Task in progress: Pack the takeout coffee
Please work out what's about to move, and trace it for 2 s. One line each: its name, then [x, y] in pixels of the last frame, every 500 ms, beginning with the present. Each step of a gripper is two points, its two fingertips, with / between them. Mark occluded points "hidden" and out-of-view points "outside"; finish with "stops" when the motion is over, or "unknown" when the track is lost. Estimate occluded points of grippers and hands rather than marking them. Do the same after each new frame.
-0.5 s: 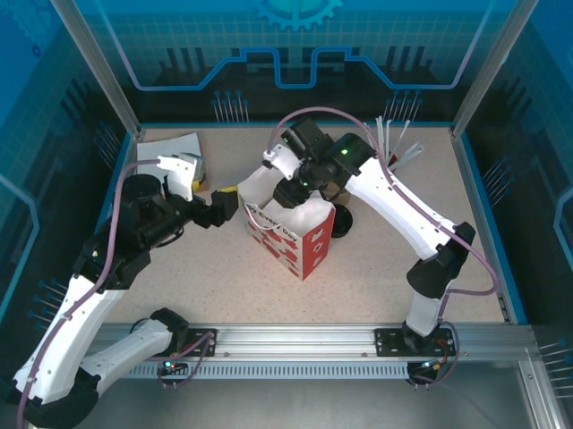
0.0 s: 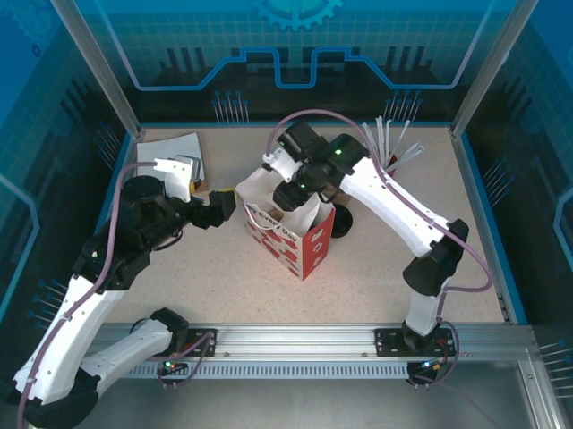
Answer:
robot's left gripper: [201, 181]/[232, 190] [200, 200]/[231, 196] [167, 211]/[201, 200] [157, 213]/[190, 204] [177, 202]/[208, 199]
robot's right gripper: [281, 202]/[290, 193] [343, 185]/[366, 173] [388, 219]/[424, 218] [390, 219]/[422, 223] [378, 207]/[408, 207]

